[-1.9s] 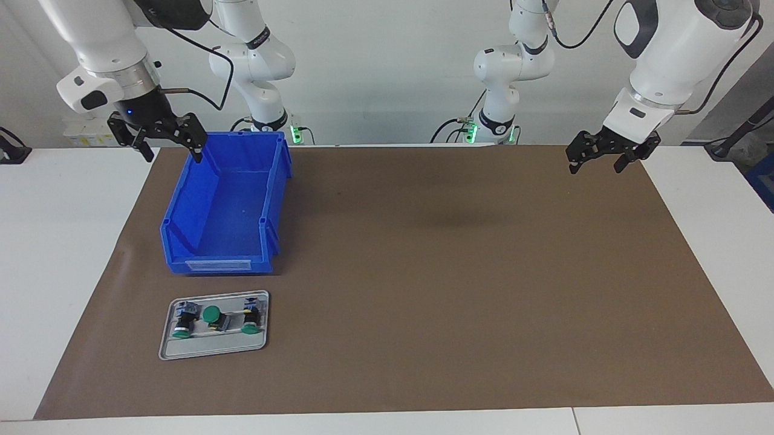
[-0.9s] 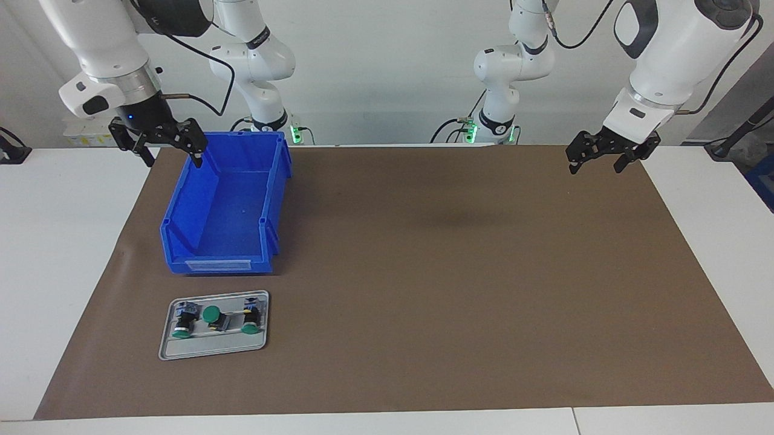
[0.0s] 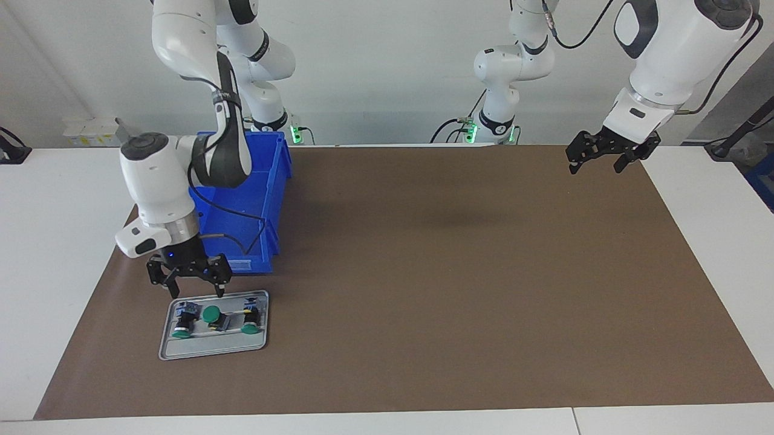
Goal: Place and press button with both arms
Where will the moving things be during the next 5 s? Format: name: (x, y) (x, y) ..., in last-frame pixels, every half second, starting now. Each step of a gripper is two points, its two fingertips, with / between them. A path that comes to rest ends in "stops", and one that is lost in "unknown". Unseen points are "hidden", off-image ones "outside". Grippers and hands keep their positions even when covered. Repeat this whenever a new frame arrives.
green push button: (215, 318) (215, 318) (215, 318) (209, 320) (198, 317) (296, 290) (386, 265) (422, 254) stops
robot's left gripper: (576, 169)/(618, 167) (576, 169)/(618, 167) (576, 169)/(618, 167) (576, 169)/(618, 167) (576, 169)/(618, 167) (576, 169)/(618, 167) (576, 169)/(618, 167) (576, 169)/(618, 167) (576, 169)/(618, 167) (568, 170)/(609, 169) (516, 179)/(556, 191)
robot's right gripper: (175, 291)/(217, 291) (195, 311)/(234, 310) (200, 313)/(236, 313) (208, 320)/(220, 320) (194, 314)/(205, 317) (287, 297)/(295, 302) (400, 257)/(406, 263) (437, 244)/(441, 251) (440, 240)/(444, 248) (437, 232)/(447, 247) (400, 240)/(413, 254)

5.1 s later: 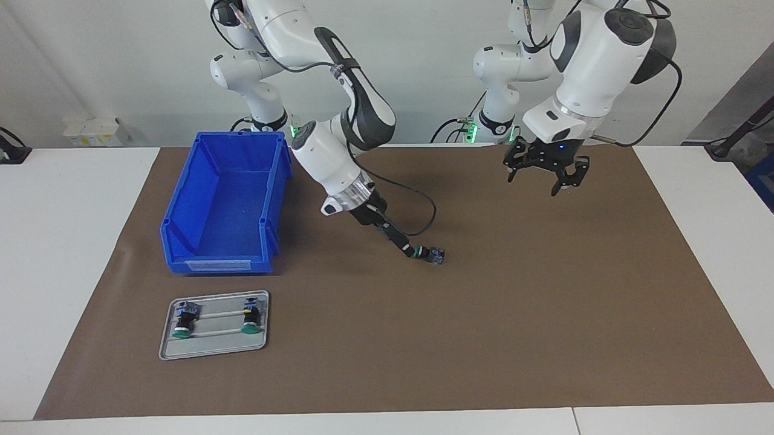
robot's left gripper: (505, 180)/(545, 194) (421, 200)/(448, 223) (428, 209)/(441, 235) (421, 234)/(426, 259) (424, 238)/(427, 263) (422, 241)/(425, 265) (421, 245)/(423, 264) (422, 254)/(423, 260) (425, 259)/(425, 261) (431, 268)/(431, 268) (429, 267)/(429, 267)
robot's right gripper: (390, 242)/(405, 255) (300, 259)/(326, 269) (202, 225)/(238, 232) (153, 158)/(193, 164) (142, 159)/(184, 167) stops

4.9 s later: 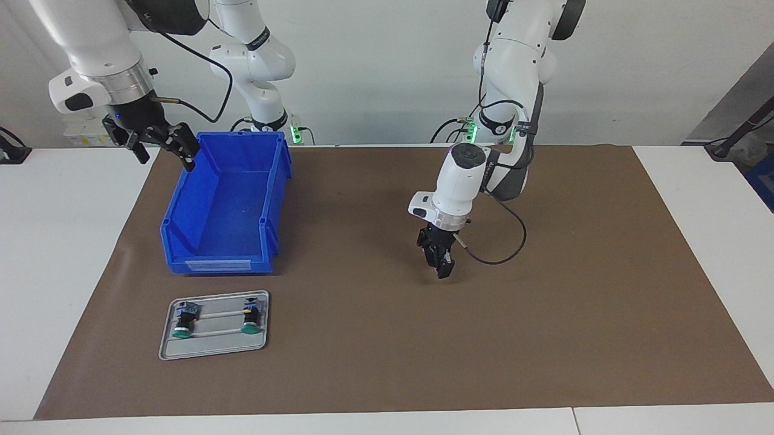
green push button: (441, 263) (444, 254) (444, 250) stops
robot's left gripper: (429, 268)/(429, 268) (430, 260)/(430, 260) (432, 254)/(432, 254) (428, 256)/(428, 256) (439, 239)/(439, 239) (437, 221)/(455, 227) (465, 203)/(502, 210) (456, 209)/(487, 210) (461, 226)/(462, 226) (450, 235)/(450, 235) (449, 238)/(449, 238)

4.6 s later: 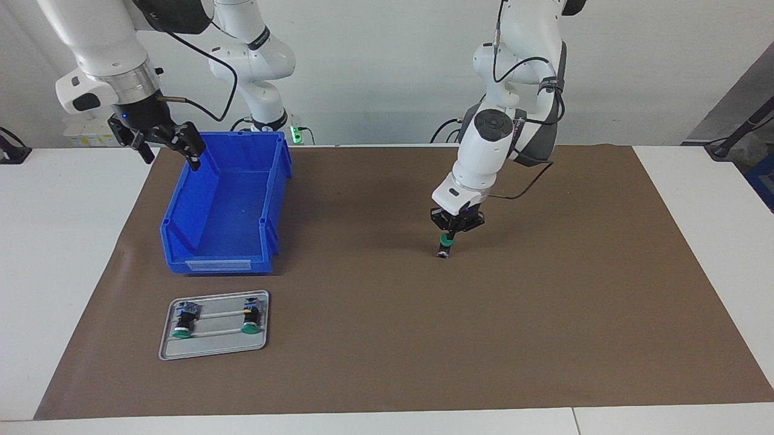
green push button: (445, 245) (445, 245) (445, 245) (445, 245) (445, 245) (445, 245) (445, 245) (445, 245) (445, 245) (436, 249) (375, 240)
robot's left gripper: (449, 236)/(450, 236) (449, 239)/(449, 239) (448, 240)/(448, 240) (464, 233)/(464, 233) (556, 193)/(556, 193) (594, 164)/(594, 164) (583, 179)/(613, 175) (574, 181)/(606, 178) (574, 178)/(611, 174) (576, 175)/(612, 171) (582, 170)/(619, 165)
robot's right gripper: (152, 160)/(195, 167) (152, 161)/(194, 167) (152, 160)/(195, 167) (152, 160)/(195, 167) (199, 176)/(241, 179) (344, 222)/(380, 227) (416, 225)/(449, 228) (425, 239)/(457, 241) (433, 243)/(456, 244) (434, 247)/(449, 247) (384, 246)/(401, 248)

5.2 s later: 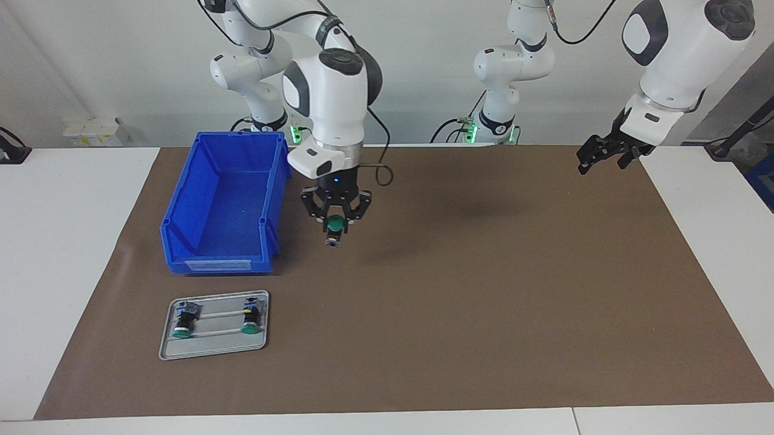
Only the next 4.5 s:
green push button: (334, 231) (234, 203) (215, 203) (230, 213) (236, 217) stops
robot's right gripper: (330, 231)/(348, 232) (202, 198)/(220, 196) (215, 206)/(230, 202) (226, 217)/(240, 214) (224, 218)/(248, 213) (199, 203)/(235, 198) (181, 183)/(221, 186) (139, 149)/(185, 154) (140, 156)/(185, 160) (145, 157)/(191, 160)

